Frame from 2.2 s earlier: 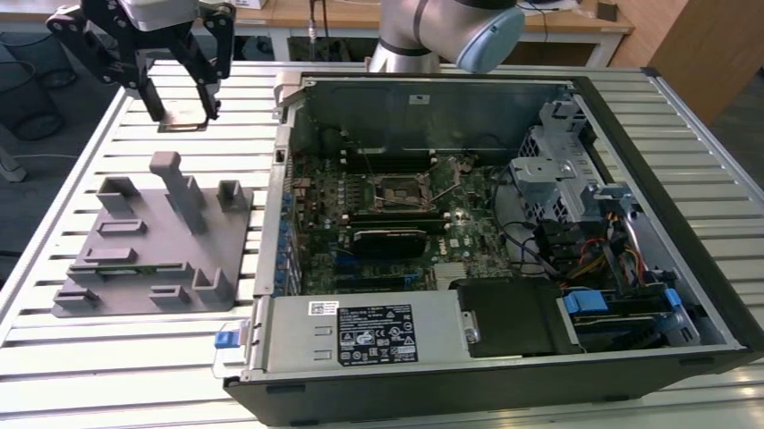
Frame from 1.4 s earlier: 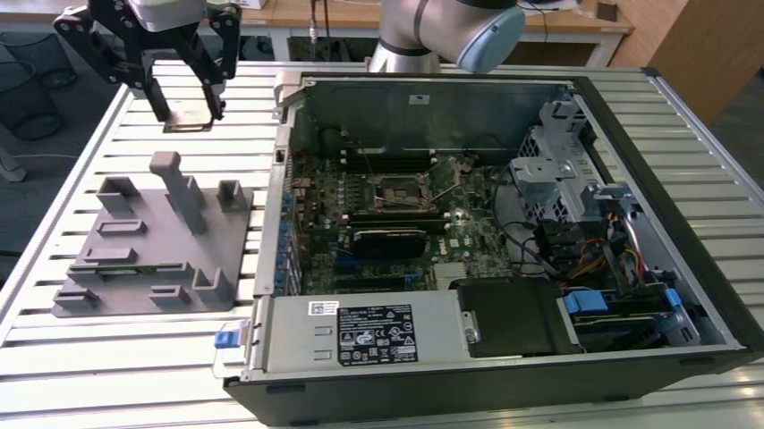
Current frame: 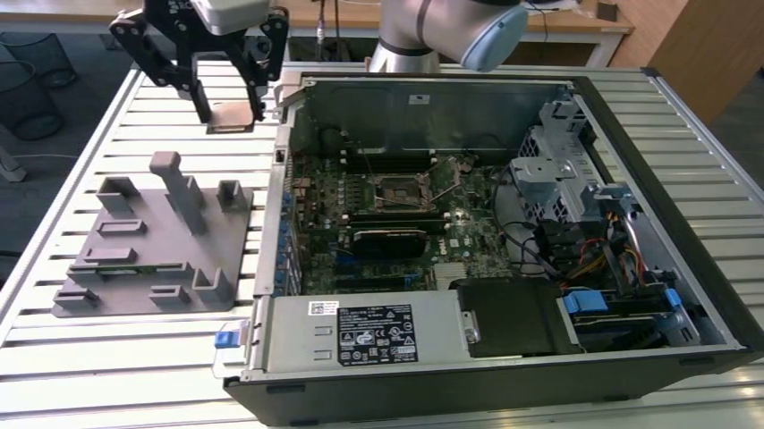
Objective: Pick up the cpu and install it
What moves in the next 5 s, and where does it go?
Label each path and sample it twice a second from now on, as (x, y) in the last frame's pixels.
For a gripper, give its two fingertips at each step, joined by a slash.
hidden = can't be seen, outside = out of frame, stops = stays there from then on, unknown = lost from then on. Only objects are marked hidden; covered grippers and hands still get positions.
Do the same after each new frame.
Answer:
silver square CPU chip: (230, 117) (252, 118) (275, 118) (302, 119) (324, 119) (343, 119) (361, 119) (379, 119) (394, 119) stops
gripper: (263, 133)/(221, 136) (283, 133)/(241, 136) (305, 133)/(263, 137) (326, 134)/(286, 137) (346, 133)/(306, 136) (363, 132)/(324, 135) (382, 132)/(343, 135) (400, 131)/(362, 134) (411, 131)/(373, 134) stops

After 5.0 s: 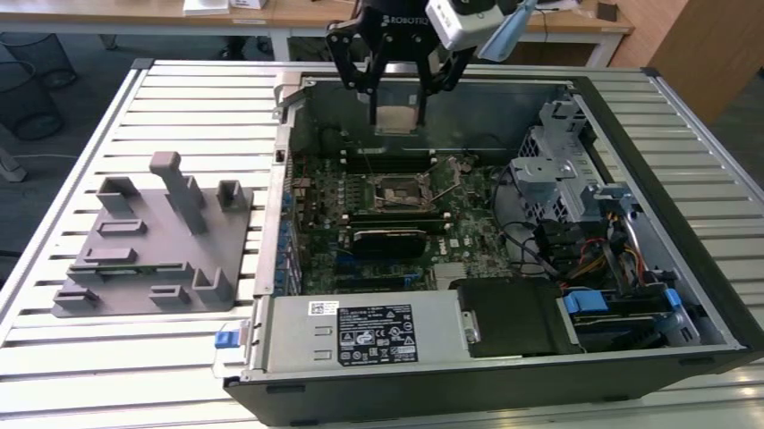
gripper: (414, 134)/(375, 134) (413, 136)/(375, 133) (412, 137)/(374, 133) (411, 139)/(374, 132) (411, 141)/(374, 132) (410, 142)/(374, 132) (408, 144)/(374, 131) (407, 146)/(375, 131) stops

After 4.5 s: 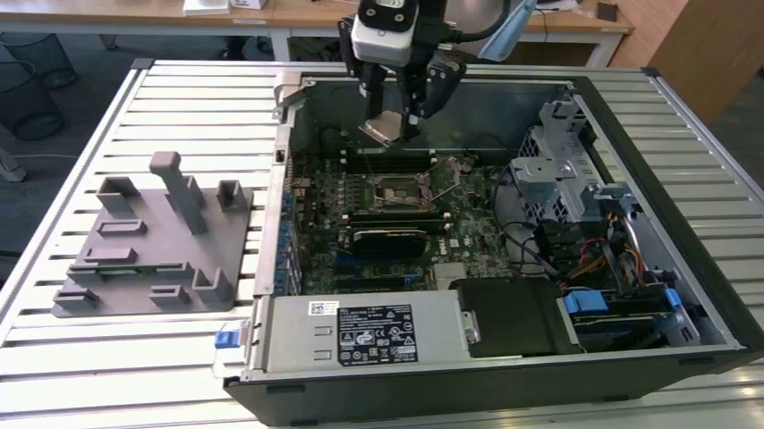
gripper: (403, 150)/(376, 132) (404, 150)/(377, 131) (404, 151)/(379, 131) (405, 152)/(381, 132) (412, 148)/(388, 128) (412, 150)/(390, 130) (410, 154)/(390, 132) (408, 157)/(391, 135) (406, 160)/(392, 137) stops

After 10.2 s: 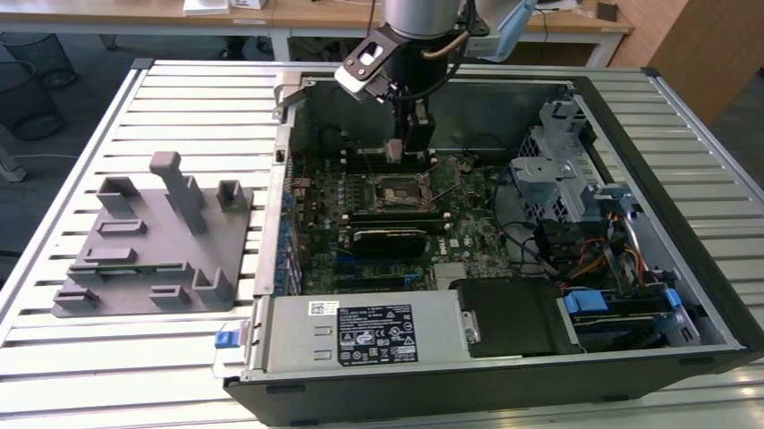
silver square CPU chip: (402, 150) (402, 154) (402, 157) (401, 161) (401, 165) (401, 168) (400, 172) (400, 176) (400, 179) stops
gripper: (406, 171)/(401, 150) (406, 174)/(401, 152) (406, 178)/(400, 157) (405, 182)/(400, 161) (405, 186)/(400, 165) (404, 189)/(399, 168) (404, 193)/(399, 172) (404, 196)/(399, 175) stops

